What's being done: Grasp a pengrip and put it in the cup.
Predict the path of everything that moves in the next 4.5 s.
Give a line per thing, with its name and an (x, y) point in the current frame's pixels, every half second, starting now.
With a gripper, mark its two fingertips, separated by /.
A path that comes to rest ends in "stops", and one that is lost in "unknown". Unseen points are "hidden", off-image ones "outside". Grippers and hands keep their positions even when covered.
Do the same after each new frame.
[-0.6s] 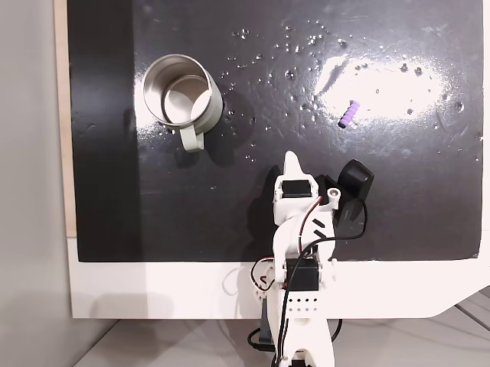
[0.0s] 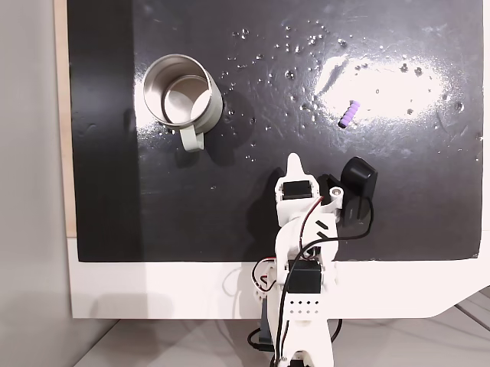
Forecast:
white robot gripper: (292, 154)/(296, 155) (324, 137)/(334, 137) (347, 121)/(367, 120) (344, 114)/(370, 118) (343, 111)/(365, 119) (343, 109)/(358, 116) (336, 104)/(346, 108) (272, 98)/(282, 97) (199, 103)/(208, 99) (177, 105)/(186, 99)

